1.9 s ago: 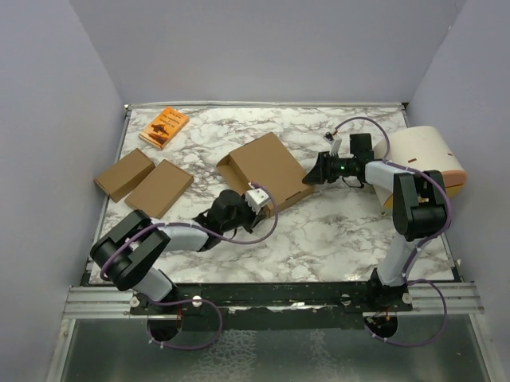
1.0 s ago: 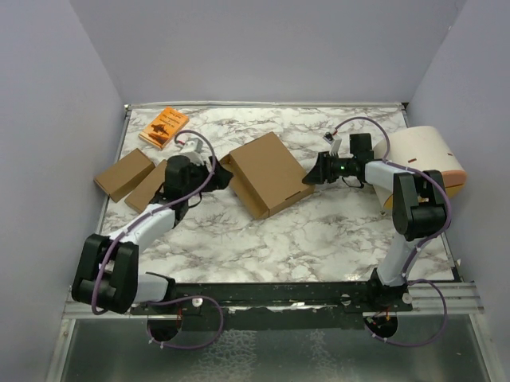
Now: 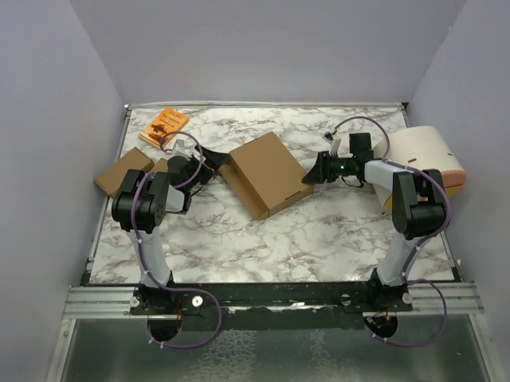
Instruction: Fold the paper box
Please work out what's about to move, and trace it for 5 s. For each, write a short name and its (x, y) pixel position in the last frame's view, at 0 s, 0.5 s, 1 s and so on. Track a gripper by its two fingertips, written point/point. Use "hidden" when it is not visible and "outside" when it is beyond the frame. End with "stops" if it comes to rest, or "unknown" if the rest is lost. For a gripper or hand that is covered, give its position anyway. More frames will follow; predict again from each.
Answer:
robot's left gripper: (218, 167)/(228, 155) (225, 164)/(236, 152) (228, 159)/(235, 152) (224, 164)/(238, 150) (223, 164)/(237, 152) (226, 160)/(235, 152) (224, 159)/(234, 152) (227, 156)/(235, 152) (228, 155)/(234, 152) (215, 170)/(231, 161) (237, 201)/(250, 190)

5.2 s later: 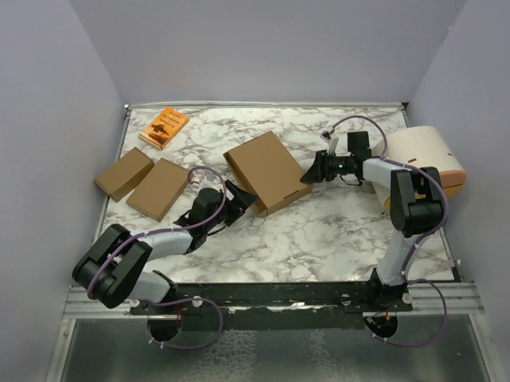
robot's left gripper: (245, 210)/(258, 197) (259, 212)/(269, 200) (264, 210)/(268, 205) (269, 205)/(269, 205) (235, 187)/(248, 179) (218, 161)/(229, 154) (223, 157)/(230, 153) (227, 153)/(228, 153) (227, 153)/(230, 151) (228, 151)/(233, 147) (232, 144)/(234, 143)

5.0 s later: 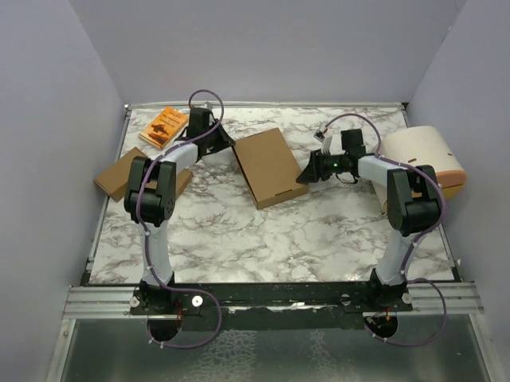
robot's left gripper: (231, 145)/(234, 143) (235, 141)/(235, 141) (232, 143)/(239, 140) (211, 158)/(229, 157) (222, 173)/(236, 171) (236, 184)/(248, 179) (245, 188)/(257, 182) (243, 179)/(254, 174) (250, 174)/(253, 172) (253, 174)/(255, 173) (242, 180)/(245, 178)
robot's right gripper: (298, 181)/(303, 179) (298, 181)/(303, 179) (296, 182)/(302, 179) (295, 168)/(307, 156) (286, 163)/(294, 159) (295, 160)/(298, 160) (296, 160)/(299, 160) (297, 162)/(301, 162) (294, 164)/(299, 163) (285, 148)/(290, 143) (242, 176)/(244, 167)

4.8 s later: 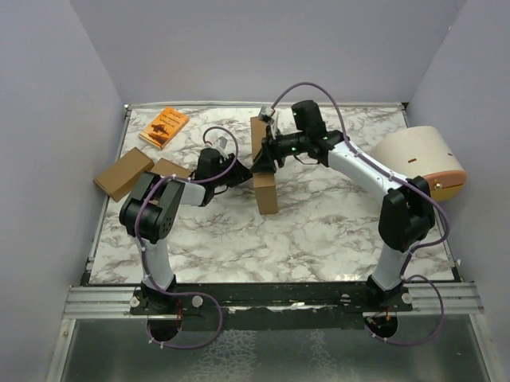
brown cardboard box: (265, 166) (276, 166) (294, 171) (306, 174) (307, 174) (304, 174) (296, 172) (280, 164) (258, 165) (248, 168) (250, 175)
robot's left gripper: (251, 175)/(254, 174) (227, 176)/(231, 174) (226, 171)/(230, 169) (249, 172)/(256, 170) (273, 169)/(285, 168) (274, 170)/(277, 170) (264, 170)/(266, 169) (254, 170)/(256, 169) (248, 179)/(251, 178) (220, 177)/(224, 175) (186, 157)/(199, 153)
robot's right gripper: (251, 169)/(254, 161) (244, 177)/(243, 167) (305, 137)/(306, 136) (315, 147)/(324, 140) (316, 151)/(327, 144) (315, 151)/(327, 145) (311, 157)/(322, 156) (287, 148)/(298, 142) (240, 146)/(248, 137) (228, 151)/(231, 141) (242, 158)/(244, 143)

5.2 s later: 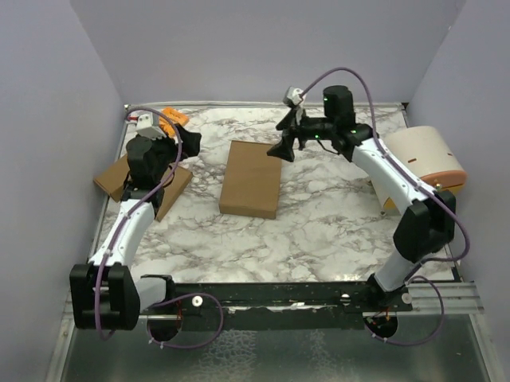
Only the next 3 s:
robot's left gripper: (176, 139)/(200, 134) (178, 78)/(203, 84) (184, 79)/(206, 85) (187, 83)/(208, 89) (188, 84)/(209, 91) (192, 91)/(212, 98) (192, 93)/(212, 100)
robot's right gripper: (268, 152)/(276, 128) (316, 85)/(343, 65) (333, 87)/(365, 65) (339, 84)/(374, 67) (347, 79)/(384, 62) (348, 81)/(385, 63) (343, 90)/(378, 72)

